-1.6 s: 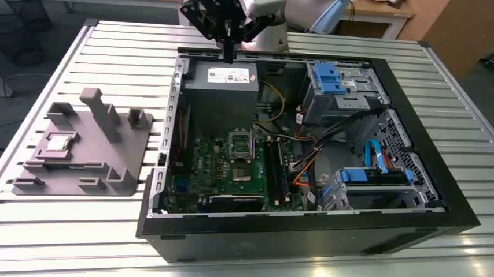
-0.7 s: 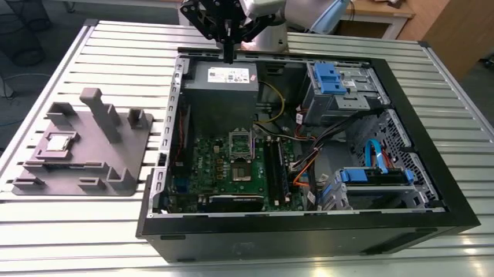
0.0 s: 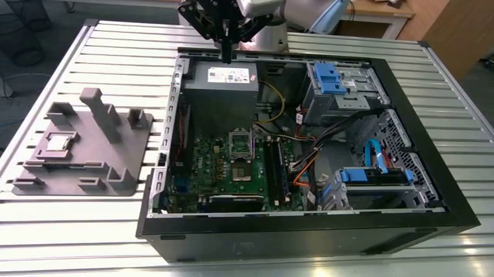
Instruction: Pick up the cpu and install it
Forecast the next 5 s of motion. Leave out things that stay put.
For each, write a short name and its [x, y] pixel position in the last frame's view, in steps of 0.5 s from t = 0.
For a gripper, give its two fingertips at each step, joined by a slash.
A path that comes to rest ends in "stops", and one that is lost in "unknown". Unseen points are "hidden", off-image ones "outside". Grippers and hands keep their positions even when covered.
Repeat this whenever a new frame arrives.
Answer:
gripper: [228, 66]/[228, 66] [222, 66]/[222, 66] [215, 66]/[215, 66] [210, 66]/[209, 66] [204, 66]/[204, 66] [199, 66]/[199, 66] [196, 67]/[195, 67] [193, 67]/[192, 67] [190, 67]/[189, 67] [186, 67]/[186, 67] [182, 67]/[182, 67]

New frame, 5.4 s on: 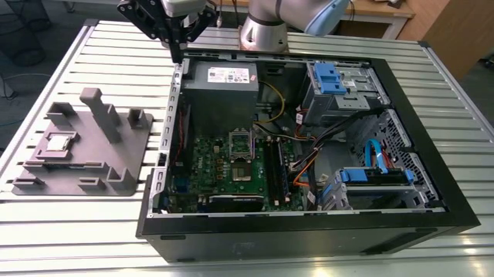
gripper: [180, 67]/[180, 67] [177, 68]/[176, 68] [174, 68]/[174, 68] [173, 68]/[173, 68] [173, 68]/[172, 68] [172, 67]/[172, 67] [169, 67]/[169, 67] [164, 68]/[163, 68] [157, 68]/[157, 68] [151, 68]/[151, 68] [144, 69]/[143, 69]

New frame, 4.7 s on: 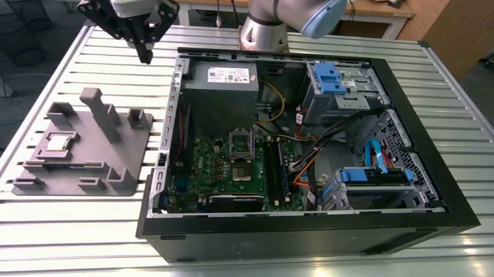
gripper: [148, 68]/[148, 68] [140, 69]/[140, 69] [132, 69]/[132, 69] [124, 70]/[124, 70] [116, 71]/[115, 71] [107, 71]/[106, 71] [99, 72]/[99, 72] [94, 73]/[94, 73] [91, 75]/[91, 75] [87, 76]/[87, 76] [82, 77]/[82, 77]

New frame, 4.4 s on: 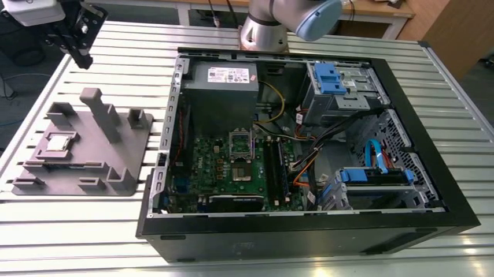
gripper: [88, 75]/[88, 75] [83, 77]/[83, 77] [81, 77]/[80, 77] [80, 78]/[80, 77] [80, 80]/[79, 80] [77, 84]/[77, 84] [72, 88]/[72, 88] [67, 90]/[67, 90] [61, 93]/[61, 93] [56, 96]/[56, 96] [53, 100]/[53, 100]

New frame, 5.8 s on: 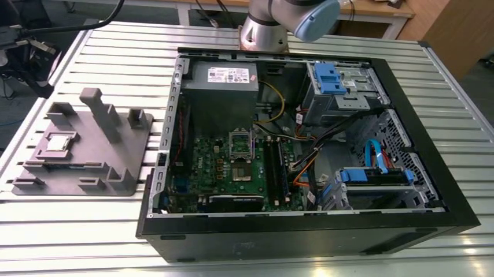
gripper: [49, 106]/[49, 106] [47, 109]/[46, 109] [45, 111]/[45, 111] [44, 111]/[44, 111] [45, 115]/[45, 115] [45, 115]/[45, 115] [43, 116]/[43, 116] [42, 119]/[42, 119] [41, 121]/[41, 121] [42, 124]/[42, 124] [43, 126]/[42, 126]

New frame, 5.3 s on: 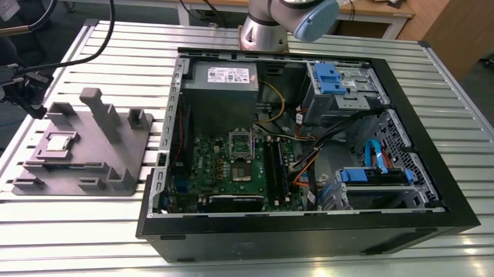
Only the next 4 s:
gripper: [43, 127]/[43, 126] [45, 128]/[44, 128] [45, 129]/[45, 129] [45, 130]/[45, 130] [47, 133]/[47, 133] [49, 136]/[49, 136] [52, 140]/[51, 140] [54, 143]/[53, 143] [55, 145]/[55, 145]

